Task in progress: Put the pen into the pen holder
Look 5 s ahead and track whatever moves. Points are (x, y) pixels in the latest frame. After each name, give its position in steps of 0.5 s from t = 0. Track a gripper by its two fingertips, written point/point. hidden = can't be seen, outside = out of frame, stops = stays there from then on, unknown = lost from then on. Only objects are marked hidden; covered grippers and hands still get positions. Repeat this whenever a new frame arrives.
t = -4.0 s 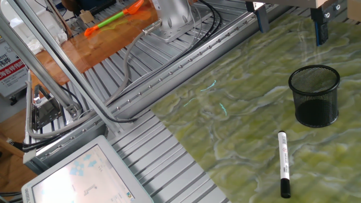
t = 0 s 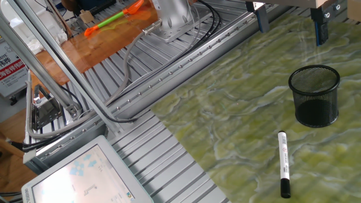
robot gripper: (265, 32)/(320, 45) (265, 32)/(320, 45) (260, 40)/(315, 53) (258, 50)/(308, 59) (262, 55)/(301, 61) (271, 50)/(286, 53) (281, 46)/(289, 47) (291, 40)/(298, 40) (286, 36)/(293, 36) (282, 42)/(289, 43) (282, 45)/(289, 46)

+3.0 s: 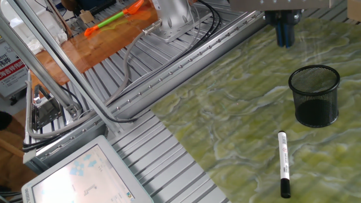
robot gripper: (281, 46)/(289, 47) (291, 40)/(298, 40) (286, 36)/(293, 36) (282, 42)/(289, 43) (282, 45)/(289, 46) (287, 49)/(295, 49) (292, 50)/(300, 51) (284, 51)/(292, 52) (276, 60)/(284, 61) (258, 84)/(266, 85) (260, 109)/(268, 110)

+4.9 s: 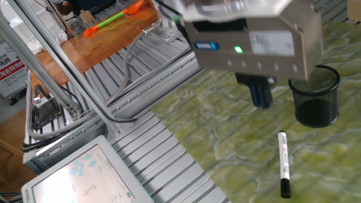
robot gripper: (257, 107)/(265, 108) (272, 117)/(279, 118) (263, 114)/(271, 115) (252, 122)/(259, 123) (247, 126)/(253, 127) (250, 126)/(257, 128) (255, 136)/(263, 138) (261, 153)/(268, 154) (265, 164)/(275, 165) (267, 169)/(280, 170) (270, 179)/(285, 180)

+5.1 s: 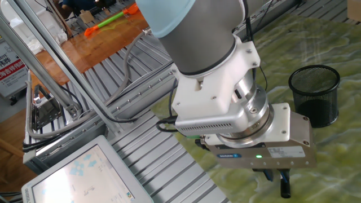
robot gripper: (271, 181)/(285, 182) (271, 186)/(286, 187) (274, 185)/(290, 185) (276, 184)/(293, 183) (276, 187)/(301, 184) (278, 187)/(305, 183) (278, 182)/(306, 178) (280, 181)/(305, 178) (282, 183)/(303, 180) (284, 185)/(301, 183) (284, 186)/(299, 184)

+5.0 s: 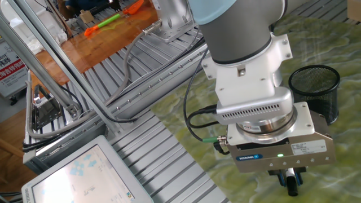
white marker pen with black cap: (289, 163) (289, 163) (287, 161) (286, 159) (288, 158) (292, 158) (294, 158) (294, 158) (294, 157) (293, 156) (294, 160)
orange and green toy shovel: (115, 17) (115, 17) (115, 17) (113, 16) (109, 14) (102, 12) (99, 13) (100, 12) (102, 11) stops
robot gripper: (284, 186)/(299, 184) (283, 186)/(298, 184) (282, 183)/(295, 182) (281, 180)/(294, 180) (283, 179)/(296, 178) (287, 178)/(302, 177) (288, 170)/(303, 169) (287, 168)/(302, 167) (288, 165)/(302, 164) (287, 163)/(302, 162) (288, 167)/(303, 166)

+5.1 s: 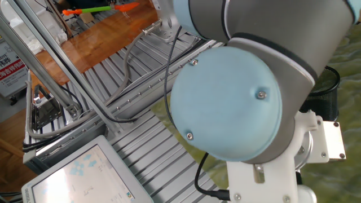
white marker pen with black cap: (294, 161) hidden hidden hidden hidden hidden hidden hidden hidden (297, 154) (290, 155)
orange and green toy shovel: (102, 8) (102, 8) (105, 8) (108, 7) (110, 6) (110, 5) stops
robot gripper: (288, 168)/(303, 167) (291, 170)/(305, 169) (291, 172)/(306, 171) (289, 174)/(304, 173) (288, 176)/(302, 176) (287, 177)/(302, 177) (287, 177)/(302, 177) (287, 177)/(301, 177) (288, 172)/(303, 172) (289, 163)/(305, 162) (281, 163)/(297, 162)

